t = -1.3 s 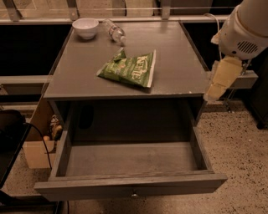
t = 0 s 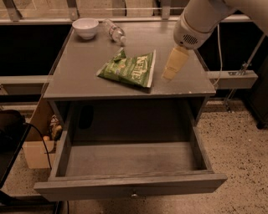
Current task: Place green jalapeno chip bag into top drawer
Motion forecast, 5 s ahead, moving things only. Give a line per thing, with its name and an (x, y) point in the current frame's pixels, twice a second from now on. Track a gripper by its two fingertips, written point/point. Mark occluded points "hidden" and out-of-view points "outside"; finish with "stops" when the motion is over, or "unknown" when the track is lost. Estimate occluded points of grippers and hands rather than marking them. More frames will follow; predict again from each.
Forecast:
green jalapeno chip bag: (129, 69) (129, 69) (129, 69) (129, 69) (129, 69) (129, 69) (129, 69) (126, 70) (123, 71) (122, 70) (121, 69)
robot gripper with tan fingers: (165, 80)/(176, 36) (155, 81)/(166, 38) (144, 81)/(155, 40) (135, 82)/(146, 43) (127, 85)/(137, 47) (121, 87)/(131, 50) (118, 89)/(128, 52) (118, 87)/(126, 56) (118, 86)/(125, 59) (118, 82)/(124, 62) (119, 79)/(123, 66)

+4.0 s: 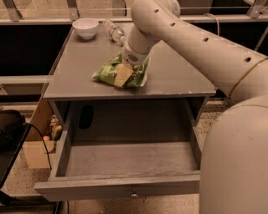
green jalapeno chip bag: (123, 71) (122, 70) (121, 69) (122, 67) (127, 61) (130, 61) (134, 73) (142, 75) (142, 80) (141, 92) (142, 111)
robot gripper with tan fingers: (118, 86)/(125, 59) (118, 82)/(124, 62) (119, 79)/(123, 66) (121, 75)/(124, 66) (126, 69)/(128, 60) (129, 69)/(131, 60) (133, 82)/(135, 71) (140, 84)/(144, 73) (139, 89)/(143, 78) (139, 101)/(143, 89) (139, 120)/(143, 107)

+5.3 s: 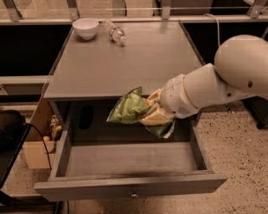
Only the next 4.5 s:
green jalapeno chip bag: (141, 113) (140, 119) (141, 129) (141, 140) (140, 147) stops
robot gripper with tan fingers: (139, 121)/(142, 109) (137, 127)/(141, 116) (139, 138)/(142, 127) (139, 148)/(142, 138) (139, 154)/(141, 144) (139, 154)/(140, 144) (139, 153)/(141, 144) (140, 154)/(142, 145) (140, 154)/(142, 145) (140, 155)/(141, 143)

